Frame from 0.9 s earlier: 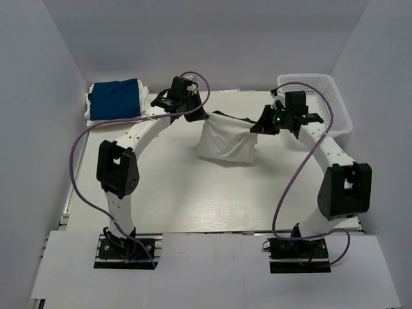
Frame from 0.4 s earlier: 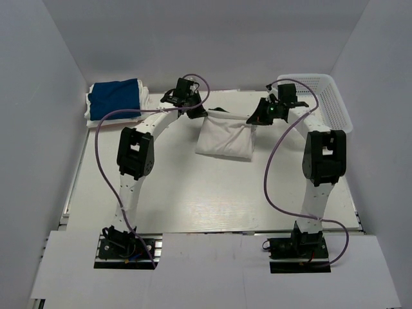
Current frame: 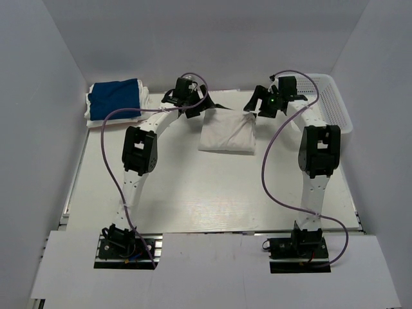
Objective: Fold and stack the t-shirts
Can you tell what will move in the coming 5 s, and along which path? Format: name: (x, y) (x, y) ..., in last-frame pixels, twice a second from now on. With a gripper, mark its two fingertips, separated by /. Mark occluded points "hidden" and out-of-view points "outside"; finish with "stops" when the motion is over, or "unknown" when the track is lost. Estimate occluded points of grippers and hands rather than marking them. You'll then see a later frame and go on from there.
white t-shirt with dark green trim: (228, 131) (228, 131) (230, 126) (230, 126) (231, 126) (224, 153) (214, 170) (211, 172) (211, 171) (207, 164) (201, 152)
robot's left gripper: (201, 113)/(215, 107) (210, 109)/(224, 103) (211, 115)/(224, 109) (206, 112)/(220, 106) (215, 123)/(230, 118) (211, 158)/(227, 154) (186, 162)/(206, 158) (172, 163)/(185, 159) (186, 160)/(186, 160) (185, 145)/(185, 145) (174, 132)/(174, 132)
robot's right gripper: (244, 109)/(257, 114) (236, 109)/(248, 113) (232, 107)/(244, 113) (234, 103)/(247, 107) (233, 121)/(247, 124) (234, 159)/(249, 161) (240, 155)/(256, 153) (222, 148)/(236, 144) (227, 150)/(227, 150) (231, 138)/(231, 138) (217, 120)/(217, 120)

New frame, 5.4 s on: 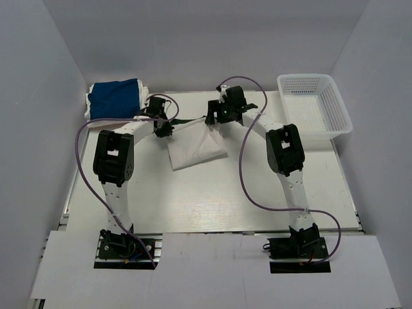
white t-shirt with dark green trim: (196, 144) (196, 142) (197, 142) (199, 141) (199, 141) (200, 140) (187, 130) (157, 109) (127, 88) (122, 91) (119, 94)
robot's left gripper: (169, 134)/(170, 133) (166, 122)/(182, 114) (178, 137)/(192, 129) (176, 134)/(191, 128) (165, 146)/(182, 141) (179, 140)/(181, 140) (173, 116)/(173, 116) (138, 71)/(138, 71) (113, 75)/(114, 75) (101, 83)/(101, 84) (83, 85)/(102, 84)
robot's right gripper: (206, 122)/(219, 120) (208, 121)/(223, 117) (200, 135)/(211, 134) (205, 131)/(216, 129) (221, 123)/(236, 116) (232, 128)/(249, 122) (241, 131)/(261, 126) (242, 133)/(261, 128) (240, 126)/(259, 121) (238, 127)/(257, 122) (237, 127)/(255, 123)

